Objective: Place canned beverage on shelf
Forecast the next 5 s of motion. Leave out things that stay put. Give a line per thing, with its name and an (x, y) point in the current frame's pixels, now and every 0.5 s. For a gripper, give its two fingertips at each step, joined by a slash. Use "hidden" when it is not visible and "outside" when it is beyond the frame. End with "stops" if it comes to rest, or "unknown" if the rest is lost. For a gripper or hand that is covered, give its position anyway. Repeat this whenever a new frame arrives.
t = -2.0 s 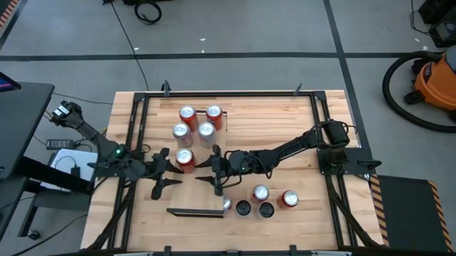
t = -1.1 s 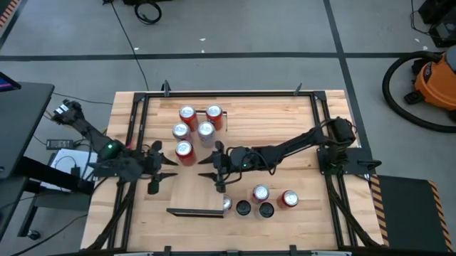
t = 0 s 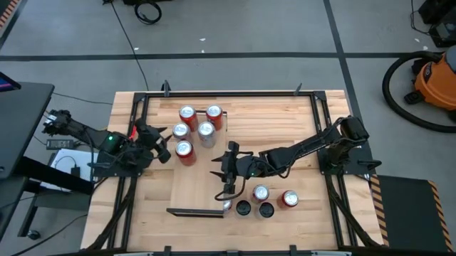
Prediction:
robot's left gripper: (167, 128)/(173, 135) (171, 128)/(176, 135) (175, 130)/(180, 137) (175, 131)/(180, 139) (173, 161)/(173, 170) (172, 169)/(170, 178) stops
robot's right gripper: (211, 171)/(212, 161) (211, 171)/(212, 161) (210, 171)/(212, 161) (217, 170)/(219, 159) (232, 184)/(233, 174) (257, 184)/(262, 171) (280, 195)/(289, 181) (285, 206)/(297, 190) (288, 206)/(300, 191) (285, 191)/(294, 178) (273, 171)/(279, 157)

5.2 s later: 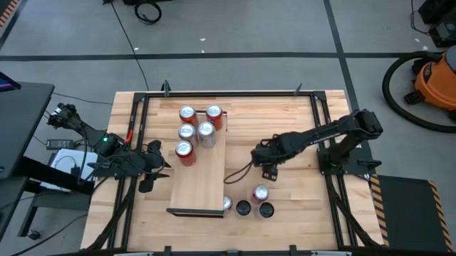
robot's left gripper: (171, 167)/(170, 176) (171, 166)/(170, 175) (173, 161)/(173, 170) (175, 158)/(176, 167) (175, 150)/(177, 159) (175, 146)/(177, 155) (175, 148)/(177, 157) (174, 161)/(173, 170) stops
robot's right gripper: (267, 167)/(272, 153) (258, 163)/(262, 147) (246, 159)/(251, 141) (210, 179)/(211, 158) (195, 172)/(198, 154) (192, 173)/(195, 154) (195, 178)/(197, 159) (224, 170)/(227, 151) (245, 162)/(249, 145) (255, 160)/(259, 143) (256, 162)/(259, 145)

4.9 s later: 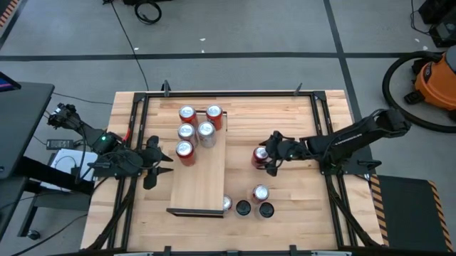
red soda can: (259, 157) (260, 156) (253, 153) (237, 150) (219, 151) (210, 153) stops
robot's left gripper: (173, 161)/(173, 170) (173, 161)/(173, 170) (173, 161)/(173, 170) (173, 161)/(173, 170) (173, 161)/(173, 170) (173, 161)/(173, 169) (173, 161)/(173, 169) (173, 161)/(173, 169) (173, 161)/(173, 169) (172, 146)/(174, 155) (172, 143)/(174, 151)
robot's right gripper: (255, 162)/(259, 145) (255, 160)/(260, 146) (248, 158)/(254, 144) (231, 153)/(238, 138) (212, 158)/(217, 142) (205, 161)/(210, 143) (203, 161)/(208, 142) (211, 157)/(216, 136) (229, 159)/(234, 139) (237, 145)/(243, 127) (232, 136)/(239, 119)

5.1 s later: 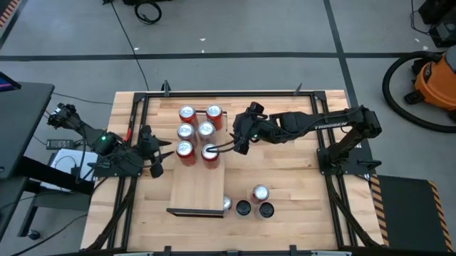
robot's right gripper: (230, 134)/(237, 117) (225, 131)/(232, 112) (227, 143)/(233, 124) (228, 151)/(233, 131) (228, 151)/(233, 131) (229, 153)/(234, 133) (234, 178)/(234, 159) (242, 197)/(243, 177) (246, 212)/(247, 192) (243, 208)/(246, 187) (244, 213)/(246, 193)

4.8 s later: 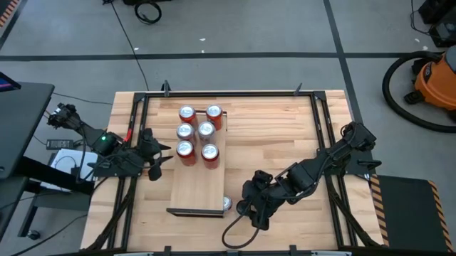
pale can with black top: (243, 209) (243, 209) hidden hidden hidden hidden hidden (247, 166) (250, 161) stops
robot's right gripper: (245, 216)/(247, 196) (243, 211)/(245, 190) (241, 219)/(241, 199) (240, 219)/(240, 199) (241, 213)/(241, 197) (240, 199)/(240, 183) (241, 184)/(239, 169) (247, 171)/(246, 156) (251, 167)/(252, 153) (251, 165)/(252, 149) (256, 166)/(260, 150)

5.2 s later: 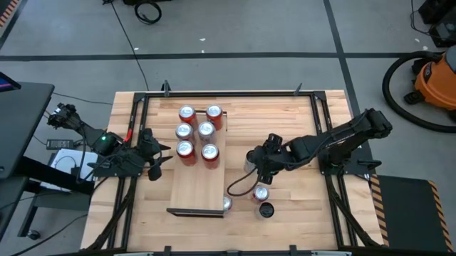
pale can with black top: (252, 162) (252, 160) (253, 159) (254, 157) (254, 155) (254, 155) (254, 154) (253, 155) (247, 157) (238, 163) (228, 174)
robot's right gripper: (256, 166)/(260, 150) (264, 153)/(270, 138) (260, 166)/(265, 151) (261, 157)/(268, 143) (264, 162)/(271, 147) (260, 161)/(266, 146) (253, 163)/(259, 147) (248, 162)/(254, 148) (243, 163)/(246, 152) (235, 173)/(236, 159) (222, 184)/(223, 169)

